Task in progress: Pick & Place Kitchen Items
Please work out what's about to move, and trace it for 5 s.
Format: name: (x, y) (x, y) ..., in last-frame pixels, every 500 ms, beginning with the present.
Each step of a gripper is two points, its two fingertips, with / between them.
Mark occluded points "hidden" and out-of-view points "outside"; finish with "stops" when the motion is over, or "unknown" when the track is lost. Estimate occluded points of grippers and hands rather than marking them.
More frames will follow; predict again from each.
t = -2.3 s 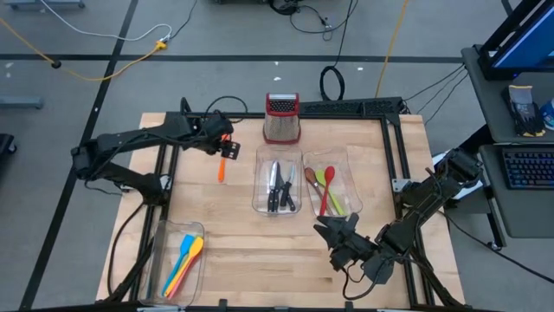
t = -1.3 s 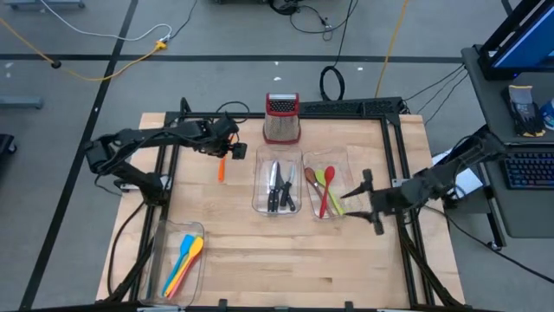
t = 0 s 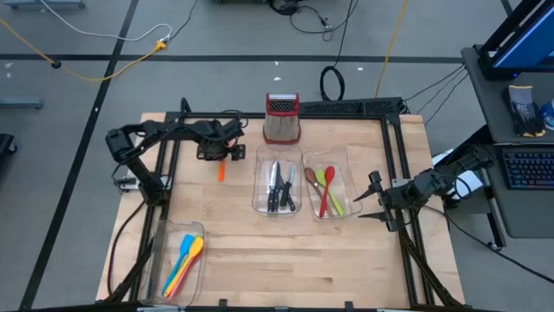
orange silicone spatula: (224, 156) (225, 155) (224, 163) (224, 169) (224, 170) (224, 170) (224, 170) (224, 170) (219, 169) (216, 170) (208, 194)
robot's left gripper: (219, 160)/(234, 160) (223, 162)/(226, 162) (222, 165)/(223, 165) (220, 177)/(220, 177) (221, 173)/(222, 173) (225, 155)/(234, 157) (223, 157)/(236, 160) (222, 159)/(229, 161) (221, 161)/(221, 161) (223, 145)/(223, 145) (222, 174)/(222, 174)

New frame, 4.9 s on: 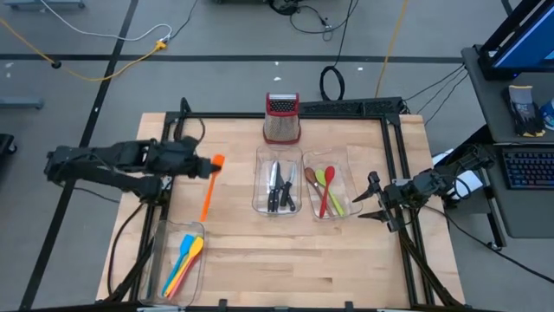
orange silicone spatula: (212, 186) (194, 223) (182, 250) (180, 260) (178, 268) (178, 264) stops
robot's left gripper: (221, 166)/(222, 166) (220, 208)/(220, 208) (192, 230)/(192, 230) (188, 243)/(189, 243) (189, 248)/(189, 248) (189, 245)/(189, 245) (190, 243)/(192, 244) (178, 252)/(187, 258) (204, 219)/(210, 228) (208, 172)/(214, 182) (241, 198)/(244, 207)

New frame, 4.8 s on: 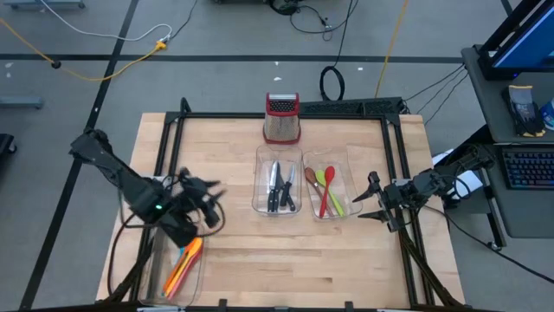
robot's left gripper: (220, 179)/(226, 188) (257, 192)/(258, 201) (231, 172)/(232, 181) (224, 182)/(223, 191) stops
robot's right gripper: (357, 216)/(352, 203) (357, 216)/(352, 203) (357, 216)/(352, 203) (363, 227)/(356, 214) (364, 218)/(358, 205) (365, 228)/(357, 215) (371, 238)/(361, 226) stops

